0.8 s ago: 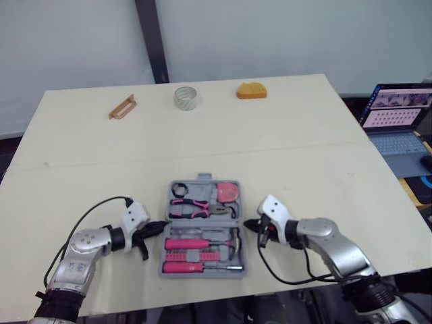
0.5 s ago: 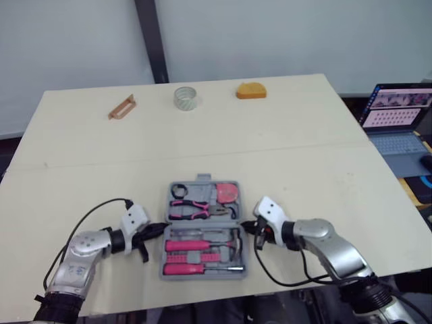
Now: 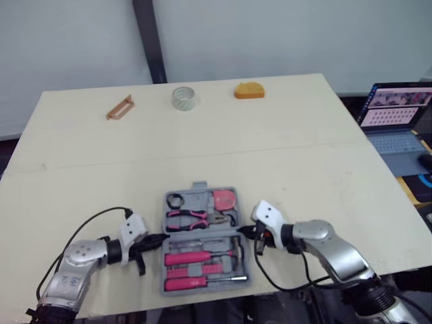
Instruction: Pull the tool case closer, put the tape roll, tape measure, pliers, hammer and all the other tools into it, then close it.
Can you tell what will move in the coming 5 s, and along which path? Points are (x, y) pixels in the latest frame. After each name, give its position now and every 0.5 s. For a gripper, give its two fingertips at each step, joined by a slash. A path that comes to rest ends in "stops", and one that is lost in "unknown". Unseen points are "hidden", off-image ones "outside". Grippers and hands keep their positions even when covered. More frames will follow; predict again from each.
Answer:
left gripper: (169, 236)/(168, 238) (169, 244)/(167, 246) (169, 244)/(167, 246) (169, 244)/(167, 246) (169, 244)/(167, 246) (169, 244)/(167, 246) (166, 248)/(166, 250) (166, 259)/(166, 262) (172, 277)/(173, 281) (175, 281)/(176, 284) (176, 281)/(178, 285)
right gripper: (238, 229)/(238, 232) (238, 236)/(238, 238) (238, 236)/(238, 238) (238, 236)/(238, 238) (237, 236)/(237, 238) (237, 236)/(237, 238) (243, 225)/(240, 228) (248, 202)/(238, 209) (236, 202)/(230, 201) (223, 202)/(218, 199) (221, 202)/(216, 198)

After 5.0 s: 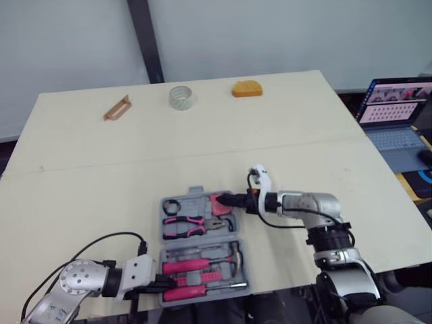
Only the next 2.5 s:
gray tool case: (203, 246) (202, 244) (200, 244) (200, 248) (204, 262) (206, 267)
left gripper: (176, 281)/(178, 285) (175, 278)/(177, 281) (175, 274)/(177, 277) (170, 266)/(171, 269) (141, 243)/(143, 246) (116, 216)/(131, 234)
right gripper: (221, 202)/(216, 198) (221, 198)/(216, 195) (222, 196)/(218, 200) (224, 200)/(221, 211) (227, 226)/(230, 249) (275, 206)/(270, 228)

